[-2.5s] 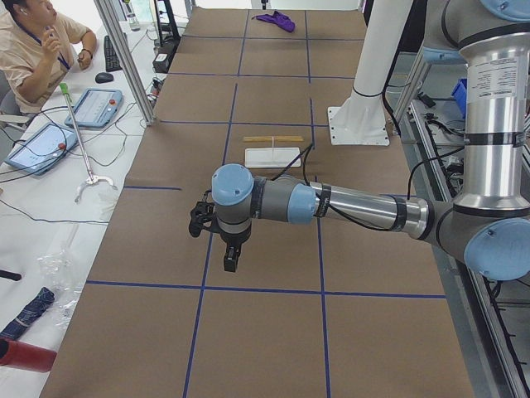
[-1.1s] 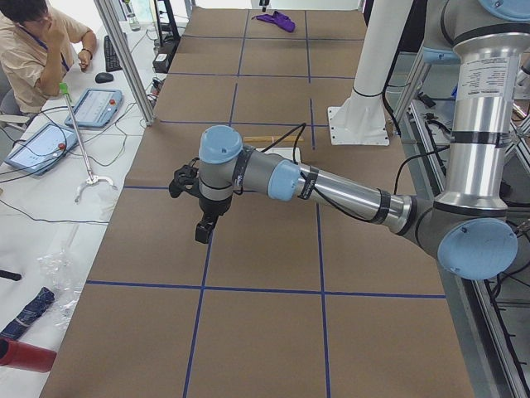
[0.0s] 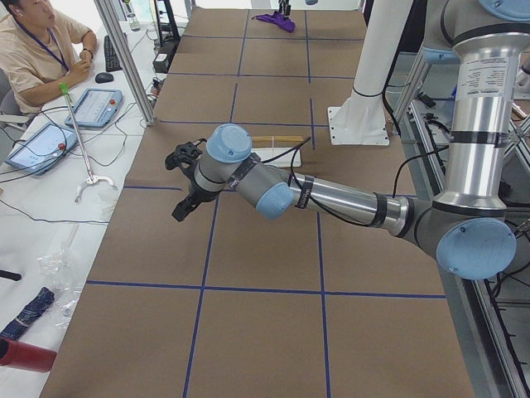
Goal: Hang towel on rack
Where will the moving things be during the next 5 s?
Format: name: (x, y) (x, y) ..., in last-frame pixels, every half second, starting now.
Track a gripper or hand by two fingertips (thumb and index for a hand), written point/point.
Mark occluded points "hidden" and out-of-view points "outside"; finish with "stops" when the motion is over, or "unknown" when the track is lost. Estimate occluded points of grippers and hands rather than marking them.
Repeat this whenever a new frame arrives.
purple towel: (277, 21) (277, 21) (277, 21) (277, 21) (275, 23) (265, 28) (253, 41) (245, 56) (246, 72) (248, 89) (252, 92)
hand on the left: (84, 62)/(90, 64) (84, 62)/(91, 64) (85, 63)/(92, 64) (85, 63)/(93, 64) (86, 63)/(93, 65) (100, 70)/(109, 72) (104, 74)/(113, 76) stops
robot's left gripper: (181, 217)/(203, 198) (180, 214)/(203, 196) (179, 212)/(202, 194) (179, 212)/(202, 194) (178, 211)/(202, 193) (182, 199)/(205, 183) (197, 177)/(215, 159) (215, 140)/(222, 120) (237, 112)/(236, 96) (244, 97)/(239, 83) (249, 93)/(243, 80)
robot's right gripper: (284, 22)/(280, 14) (291, 29)/(287, 22) (294, 32)/(289, 25) (290, 30)/(290, 29) (282, 25)/(281, 25) (266, 15)/(265, 15) (248, 19)/(248, 19) (247, 34)/(246, 34) (249, 52)/(248, 52) (254, 62)/(253, 61) (259, 66)/(258, 66)

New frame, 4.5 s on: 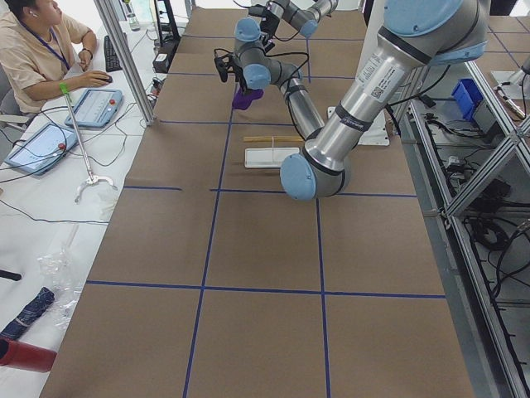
purple towel: (248, 90) (252, 92) (256, 95) (258, 96) (258, 98) (261, 111) (262, 124) (261, 137) stops
hand on the left: (103, 75)/(112, 78) (103, 75)/(112, 78) (103, 75)/(112, 78) (103, 75)/(112, 78) (103, 75)/(112, 78) (91, 64)/(98, 66) (85, 59)/(92, 60) stops
robot's left gripper: (244, 96)/(239, 83) (250, 93)/(244, 80) (256, 94)/(250, 83) (254, 89)/(253, 88) (254, 91)/(254, 91) (257, 100)/(257, 99) (259, 120)/(259, 119) (261, 143)/(261, 143) (261, 152)/(261, 152) (256, 157)/(259, 147) (231, 175)/(242, 159)
robot's right gripper: (254, 62)/(253, 62) (259, 66)/(258, 66) (261, 64)/(260, 64) (262, 64)/(261, 64) (265, 66)/(264, 66) (273, 66)/(262, 61) (265, 60)/(255, 52) (260, 50)/(250, 41) (259, 46)/(249, 37) (257, 40)/(249, 30) (260, 25)/(255, 15)

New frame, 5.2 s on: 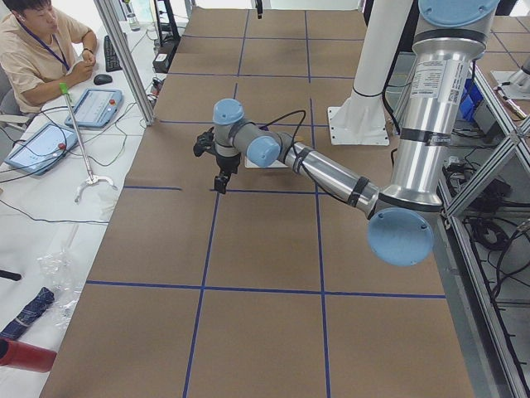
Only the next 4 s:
robot's left gripper: (223, 194)/(234, 175) (215, 241)/(224, 217) (227, 273)/(235, 245) (242, 284)/(248, 256) (242, 277)/(249, 249) stops
robot's right gripper: (261, 19)/(258, 9) (269, 8)/outside (275, 10)/(276, 2) stops

